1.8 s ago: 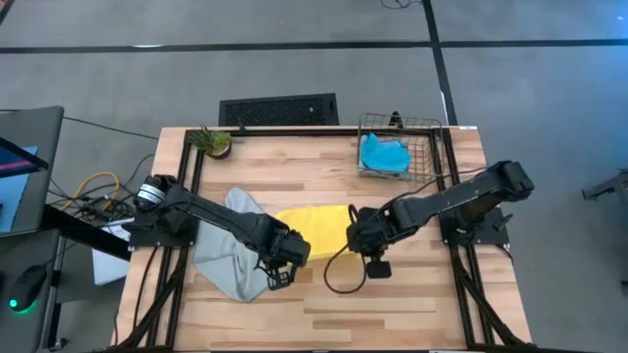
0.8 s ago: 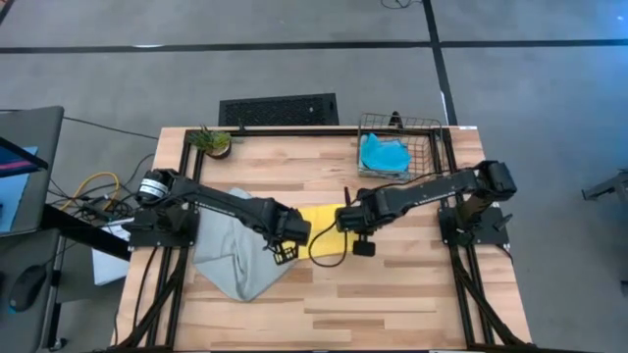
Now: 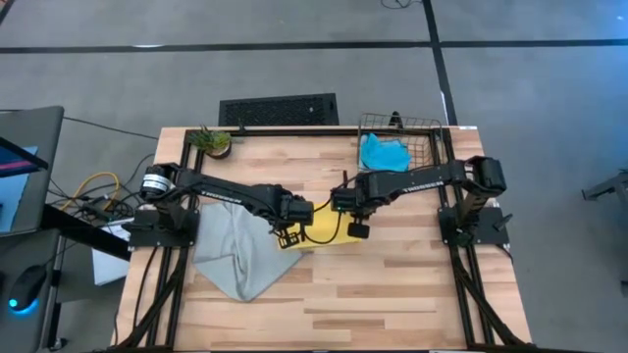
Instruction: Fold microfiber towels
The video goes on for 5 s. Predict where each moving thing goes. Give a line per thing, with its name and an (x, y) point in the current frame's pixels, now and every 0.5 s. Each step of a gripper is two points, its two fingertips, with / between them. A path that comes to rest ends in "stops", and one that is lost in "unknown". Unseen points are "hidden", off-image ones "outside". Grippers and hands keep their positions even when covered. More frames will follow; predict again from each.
yellow microfiber towel: (318, 226) (318, 225) (319, 225) (319, 225) (320, 225) (320, 225) (321, 225) (328, 224) (335, 224) (341, 224) (345, 224)
robot's left gripper: (285, 220)/(285, 220) (288, 215)/(290, 220) (286, 239)/(286, 248) (289, 240)/(289, 248) (287, 241)/(287, 249) (284, 237)/(285, 245) (283, 242)/(283, 243) (302, 231)/(302, 231) (315, 224)/(315, 224) (327, 221)/(327, 222) (350, 222)/(349, 222)
robot's right gripper: (356, 211)/(356, 209) (357, 213)/(358, 206) (360, 211)/(362, 199) (359, 212)/(361, 199) (359, 212)/(361, 199) (359, 212)/(361, 199) (359, 211)/(361, 199) (366, 210)/(368, 198) (374, 202)/(377, 190) (381, 195)/(385, 184) (382, 196)/(387, 185)

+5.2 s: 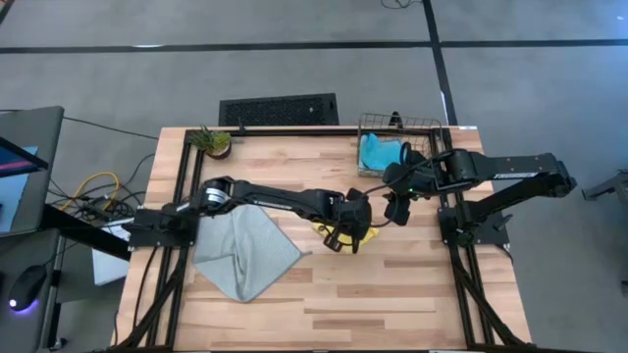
robot's left gripper: (355, 224)/(355, 224) (358, 224)/(358, 224) (360, 217)/(357, 225) (344, 209)/(343, 218) (322, 210)/(322, 220) (317, 204)/(318, 214) stops
robot's right gripper: (383, 196)/(387, 185) (384, 196)/(388, 185) (384, 196)/(388, 185) (380, 213)/(384, 203) (366, 219)/(372, 212) (359, 228)/(365, 223) (352, 226)/(359, 221) (351, 227)/(351, 227) (353, 214)/(353, 214) (368, 214)/(368, 214) (371, 217)/(373, 215)

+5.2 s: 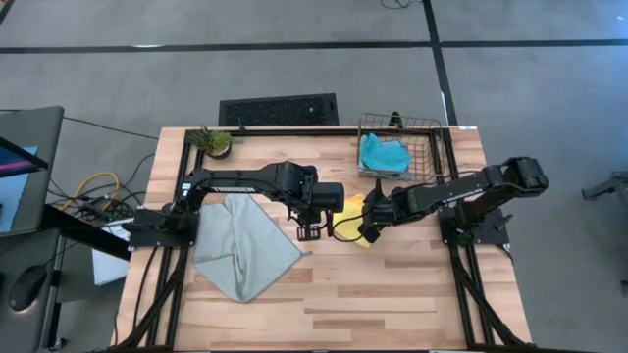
yellow microfiber towel: (355, 220) (356, 221) (357, 221) (357, 220) (356, 219) (355, 217) (355, 215) (355, 213) (363, 192) (377, 158) (384, 129)
robot's left gripper: (314, 205)/(314, 214) (311, 205)/(311, 215) (316, 214)/(314, 223) (317, 219)/(315, 228) (314, 217)/(313, 226) (310, 212)/(310, 221) (307, 206)/(308, 215) (305, 207)/(305, 217) stops
robot's right gripper: (370, 218)/(374, 214) (366, 225)/(374, 213) (372, 252)/(372, 235) (361, 252)/(362, 236) (354, 229)/(357, 215) (354, 230)/(357, 216) (356, 223)/(356, 222) (355, 218)/(355, 217) (353, 208)/(353, 207) (373, 174)/(373, 174) (391, 128)/(391, 128)

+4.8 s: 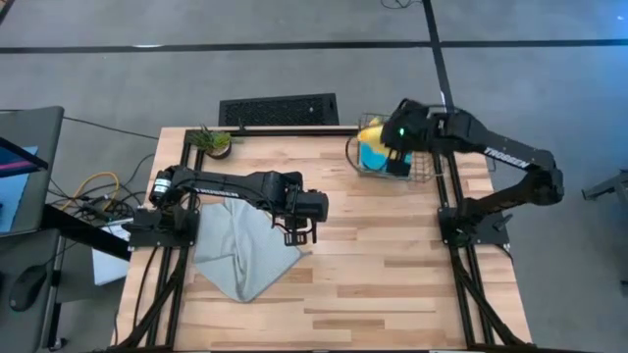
yellow microfiber towel: (385, 138) (384, 121) (384, 126) (385, 133) (387, 140) (389, 146) stops
robot's left gripper: (301, 208)/(302, 217) (301, 208)/(302, 217) (301, 203)/(303, 212) (302, 200)/(303, 210) (302, 200)/(303, 210) (302, 201)/(303, 210) (301, 201)/(303, 210) (302, 201)/(303, 210) (302, 201)/(303, 210) (302, 201)/(303, 210) (279, 205)/(283, 213)
robot's right gripper: (390, 139)/(390, 138) (388, 122)/(389, 121) (382, 125)/(382, 125) (386, 145)/(386, 144) (384, 149)/(383, 145) (382, 151)/(383, 138) (378, 148)/(379, 134) (374, 140)/(377, 126) (380, 140)/(384, 127) (376, 141)/(381, 128) (380, 155)/(382, 139)

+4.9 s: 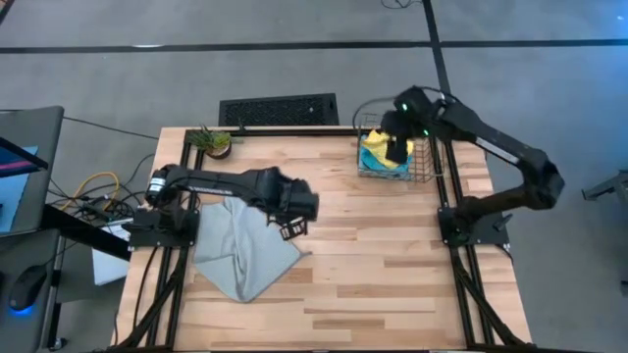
gray microfiber towel: (242, 247) (242, 247) (242, 247) (242, 247) (243, 246) (245, 245) (254, 239) (270, 229) (286, 217) (299, 206) (332, 185)
robot's left gripper: (287, 201)/(290, 210) (267, 249)/(273, 257) (251, 278)/(260, 284) (251, 279)/(259, 285) (250, 280)/(258, 286) (250, 280)/(258, 287) (259, 270)/(265, 278) (277, 265)/(281, 274) (303, 244)/(306, 253) (304, 219)/(307, 228) (305, 212)/(307, 221)
robot's right gripper: (383, 140)/(387, 125) (355, 211)/(349, 194) (321, 244)/(311, 231) (305, 258)/(295, 246) (300, 257)/(293, 245) (301, 252)/(301, 251) (319, 230)/(319, 229) (328, 206)/(328, 206) (331, 178)/(331, 178) (334, 167)/(334, 167) (359, 139)/(359, 139)

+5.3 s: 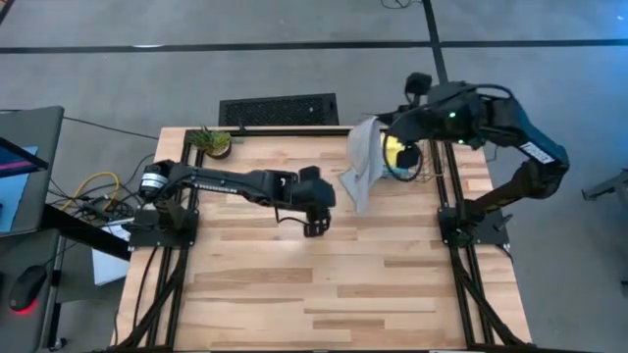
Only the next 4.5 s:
gray microfiber towel: (363, 164) (364, 167) (366, 169) (366, 171) (364, 171) (346, 175) (323, 164) (309, 139) (309, 176) (309, 219)
robot's left gripper: (326, 201)/(327, 210) (357, 177)/(357, 186) (360, 188)/(358, 197) (356, 194)/(354, 202) (353, 191)/(353, 193) (315, 190)/(315, 190) (274, 144)/(274, 144) (264, 126)/(264, 126) (259, 170)/(259, 170) (256, 221)/(256, 221)
robot's right gripper: (377, 117)/(377, 117) (389, 117)/(389, 117) (388, 117)/(388, 117) (389, 117)/(389, 117) (389, 118)/(389, 117) (388, 120)/(388, 119) (353, 111)/(353, 111) (355, 99)/(355, 99) (356, 143)/(356, 143) (363, 188)/(363, 187)

